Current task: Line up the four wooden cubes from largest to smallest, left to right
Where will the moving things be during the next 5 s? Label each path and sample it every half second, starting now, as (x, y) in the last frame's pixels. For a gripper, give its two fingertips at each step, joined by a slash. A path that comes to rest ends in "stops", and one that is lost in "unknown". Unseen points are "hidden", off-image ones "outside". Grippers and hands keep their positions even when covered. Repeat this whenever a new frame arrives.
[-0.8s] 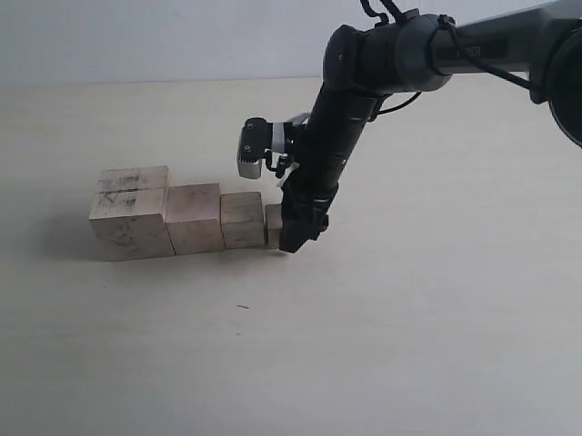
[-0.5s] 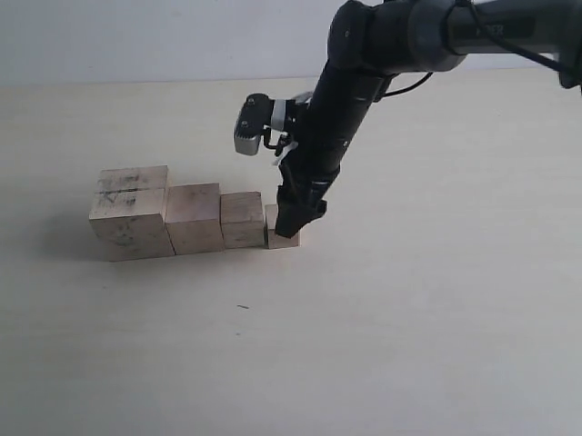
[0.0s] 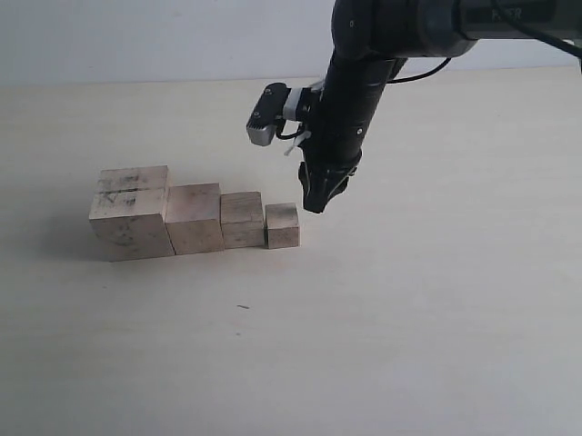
robot's right gripper: (311, 210)/(316, 194) (317, 222)/(319, 216) (307, 222)/(308, 222) (303, 226)/(303, 226) (301, 223)/(302, 223) (323, 180)/(323, 180) (320, 65)/(320, 65) (359, 0)/(360, 0) outside outside outside

